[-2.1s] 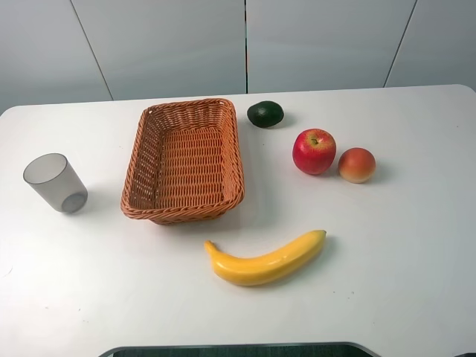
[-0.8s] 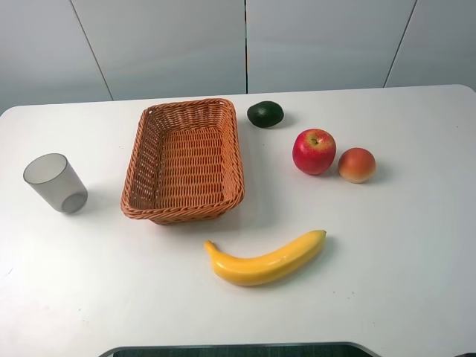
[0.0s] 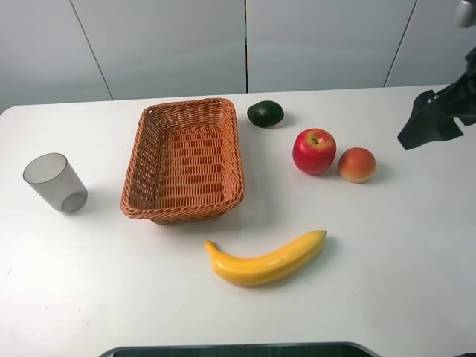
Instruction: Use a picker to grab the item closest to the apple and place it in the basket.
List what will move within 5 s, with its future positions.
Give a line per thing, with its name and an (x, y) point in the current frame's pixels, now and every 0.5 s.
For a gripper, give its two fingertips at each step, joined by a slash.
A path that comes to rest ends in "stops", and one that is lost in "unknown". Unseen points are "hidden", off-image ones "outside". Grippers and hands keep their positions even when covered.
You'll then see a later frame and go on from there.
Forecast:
orange-red peach: (357, 165) (357, 165) (357, 165) (357, 165) (357, 165) (356, 167) (357, 163) (361, 152) (366, 141) (371, 107) (299, 113)
black robot gripper: (405, 149)/(399, 139) (364, 155)/(364, 142) (345, 161)/(355, 140) (343, 173)/(356, 147) (344, 185)/(358, 156) (344, 185)/(360, 159) (345, 181)/(363, 156) (348, 170)/(367, 145) (352, 158)/(372, 134) (350, 123)/(381, 102) (276, 127)/(317, 111)

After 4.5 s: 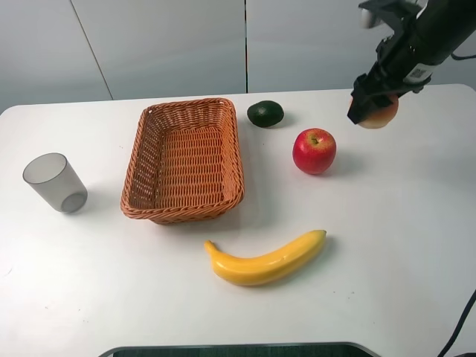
orange-red peach: (374, 106) (302, 113) (232, 119) (177, 118) (184, 125) (190, 137) (195, 147) stops
black robot gripper: (353, 123)/(384, 102) (279, 126)/(319, 111) (208, 130)/(254, 118) (157, 130)/(198, 117) (167, 134)/(202, 123) (172, 146)/(209, 134) (166, 152)/(219, 134) (186, 129)/(243, 112) (263, 114)/(319, 100) (318, 113)/(378, 103) outside

